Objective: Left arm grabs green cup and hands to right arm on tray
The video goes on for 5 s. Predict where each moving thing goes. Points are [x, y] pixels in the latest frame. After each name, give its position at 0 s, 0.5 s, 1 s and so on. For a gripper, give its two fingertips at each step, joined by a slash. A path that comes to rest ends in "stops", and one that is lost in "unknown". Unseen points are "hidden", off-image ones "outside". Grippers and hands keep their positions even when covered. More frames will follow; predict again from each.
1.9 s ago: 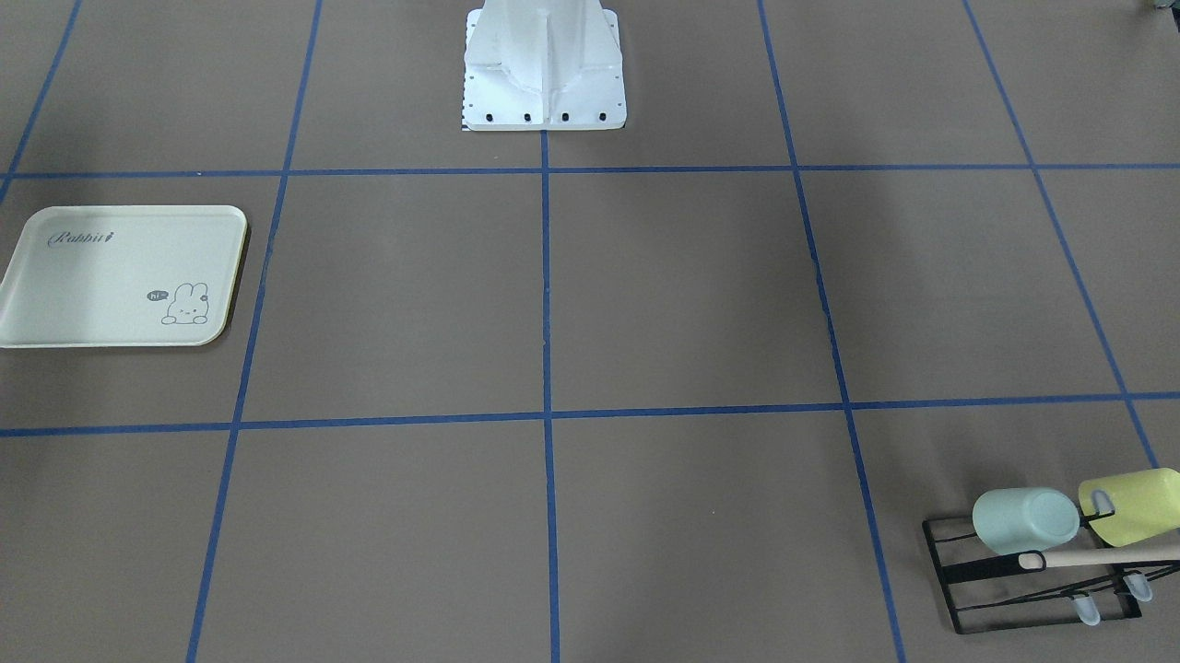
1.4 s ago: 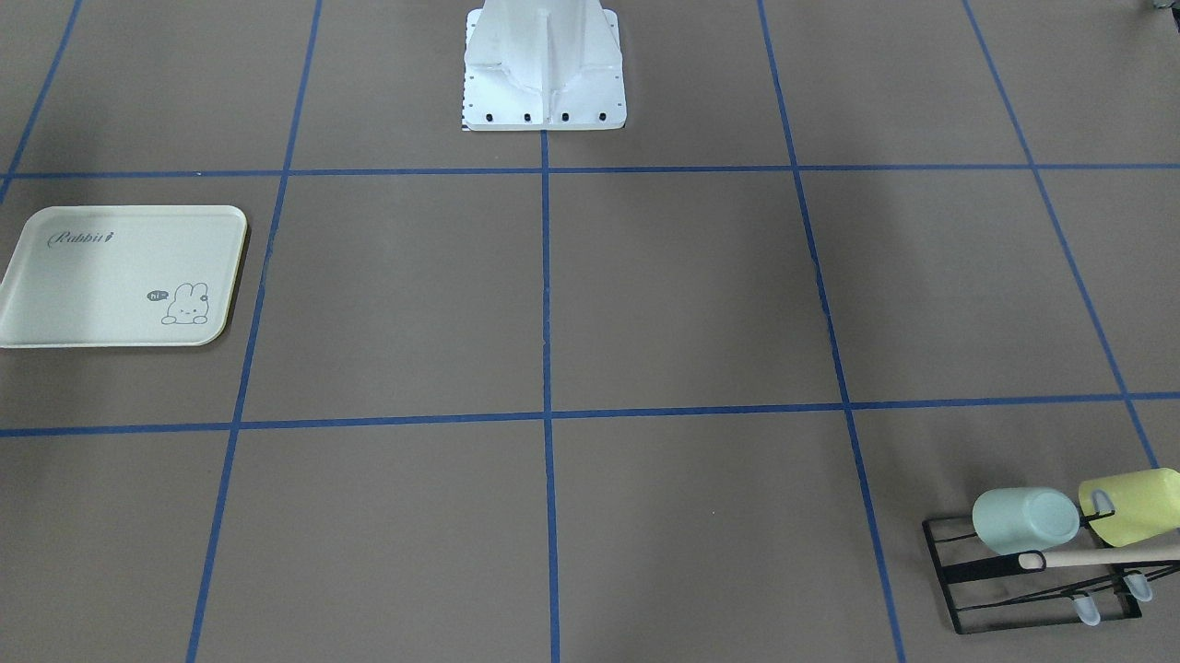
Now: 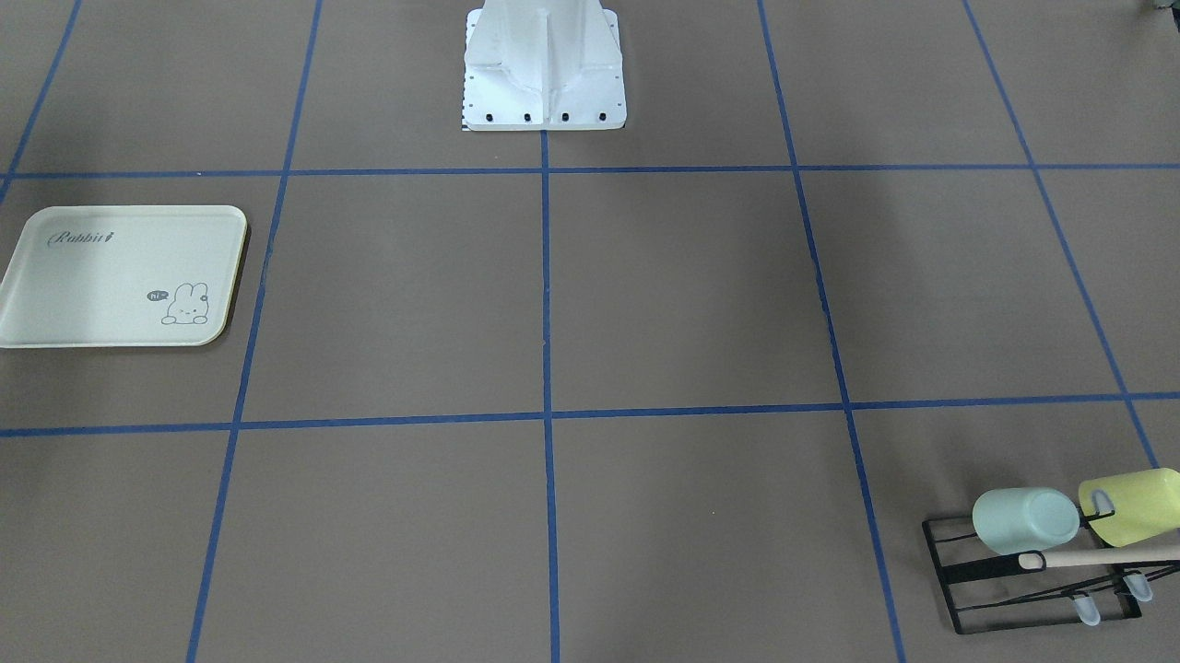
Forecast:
robot's left gripper: outside outside outside outside/[1145, 264] [1164, 360]/[1082, 350] [1115, 417]/[1035, 407] [1091, 454]/[1007, 444] [1067, 473]/[985, 465] [1065, 487]/[984, 479] [1075, 498]/[992, 493] [1073, 503]/[994, 499]

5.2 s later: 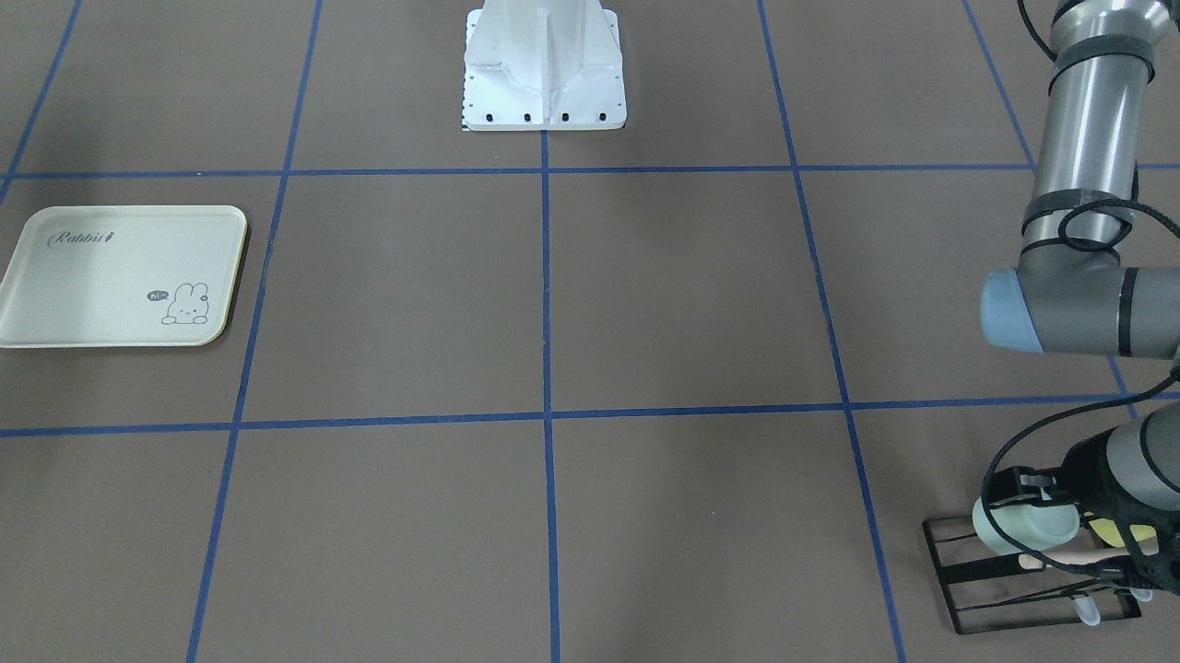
pale green cup: [1025, 519] [1025, 519] [1028, 520] [1036, 523] [1041, 505] [1044, 461] [991, 399] [802, 292] [612, 185] [498, 98] [454, 25]
robot's left gripper: [1072, 505]/[994, 500] [1071, 510]/[999, 505] [1086, 517]/[1011, 513] [1083, 521]/[1013, 518] [1134, 528]/[1071, 526] [1155, 476]/[1088, 476] [1059, 386]/[997, 391] [783, 267]/[733, 272] [622, 172]/[580, 164] [544, 87]/[507, 64] outside
robot's right gripper: outside outside outside outside outside outside outside [89, 301]/[19, 322] [232, 268]/[182, 291] [281, 171]/[256, 210] [334, 73]/[338, 124]

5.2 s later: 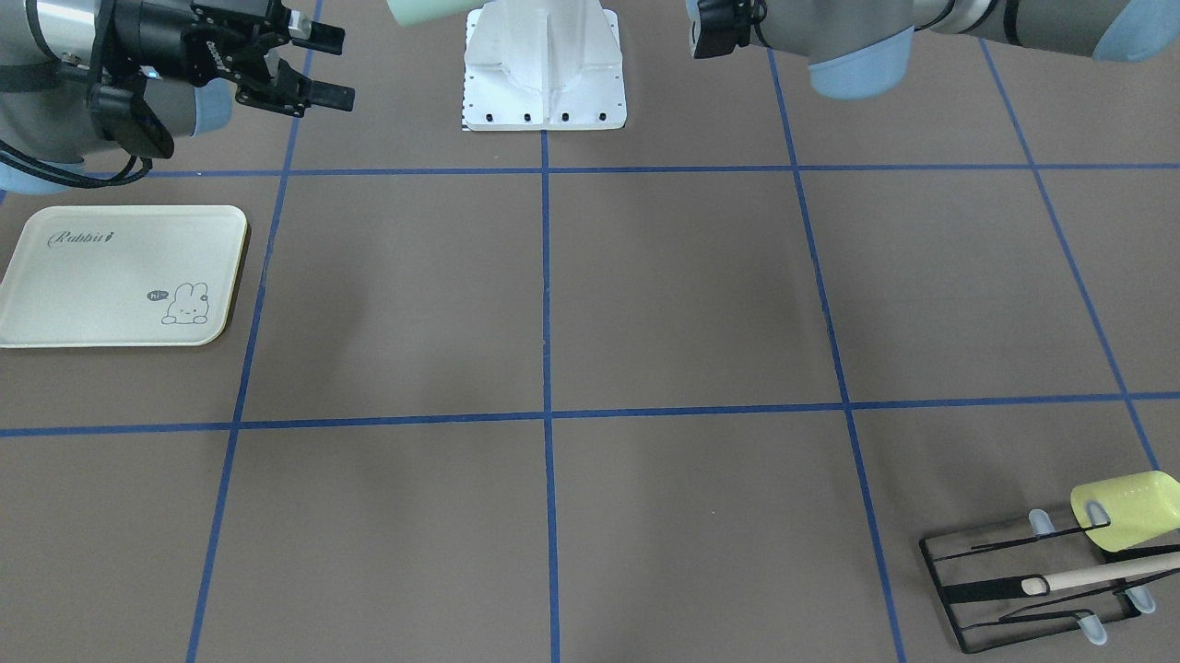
pale green cup: [439, 0] [435, 0] [432, 0] [425, 0] [417, 0] [406, 3] [377, 29] [336, 63] [246, 128] [157, 194] [86, 248]
robot's left gripper: outside outside outside outside outside outside [500, 3]/outside [604, 68]/[589, 18] [676, 150]/[633, 111] [763, 206]/[699, 182] [818, 239]/[744, 226]
robot's right gripper: [345, 46]/[355, 100] outside/[382, 54] outside/[398, 41] outside/[415, 37] outside/[419, 20] outside outside/[397, 3] [333, 95]/[334, 97] [207, 200]/[206, 200] [107, 242]/[105, 243] [58, 250]/[56, 251]

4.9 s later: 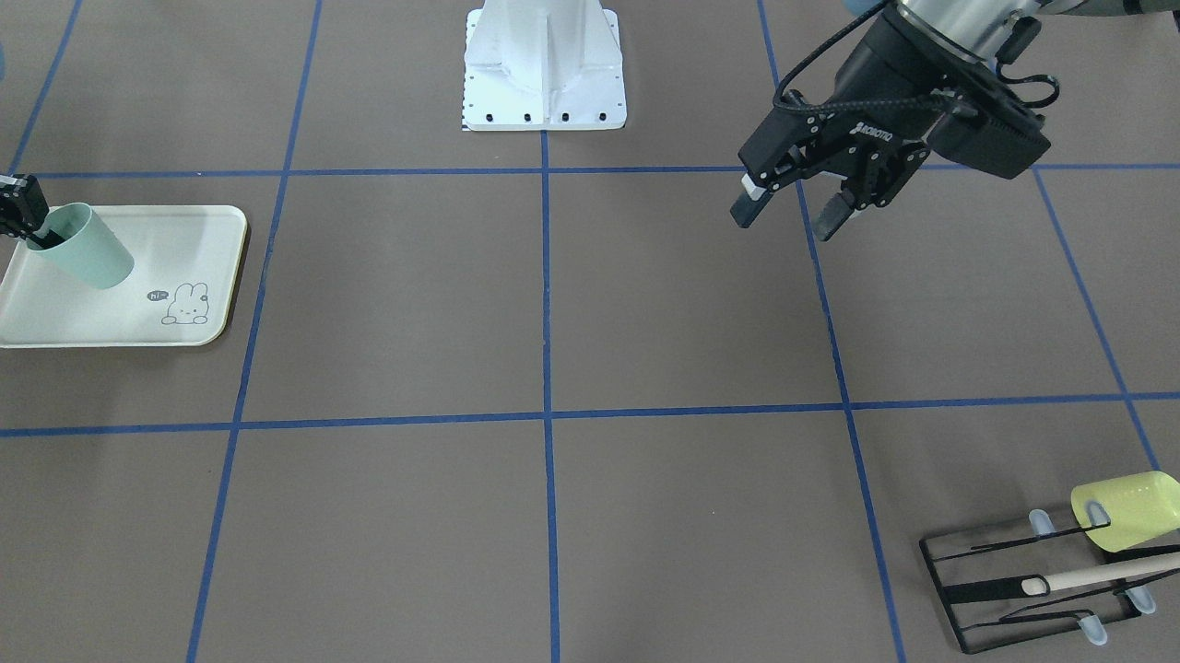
pale green cup: [85, 247] [88, 252] [104, 252] [116, 253] stops
robot's left gripper: [812, 235]/[739, 221] [821, 243]/[746, 232] [817, 242]/[743, 232] [816, 243]/[741, 232] [828, 248]/[755, 240] [954, 252]/[880, 243] [1094, 221]/[1018, 211] [1156, 159]/[1086, 149] [1156, 152]/[1090, 143] [1167, 146]/[1109, 137] outside/[1152, 150]
robot's right gripper: [62, 248]/[60, 249] [61, 253]/[58, 253] [79, 256]/[77, 256] [93, 254]/[90, 254] [95, 248]/[46, 253] [23, 238]/outside outside outside outside outside outside

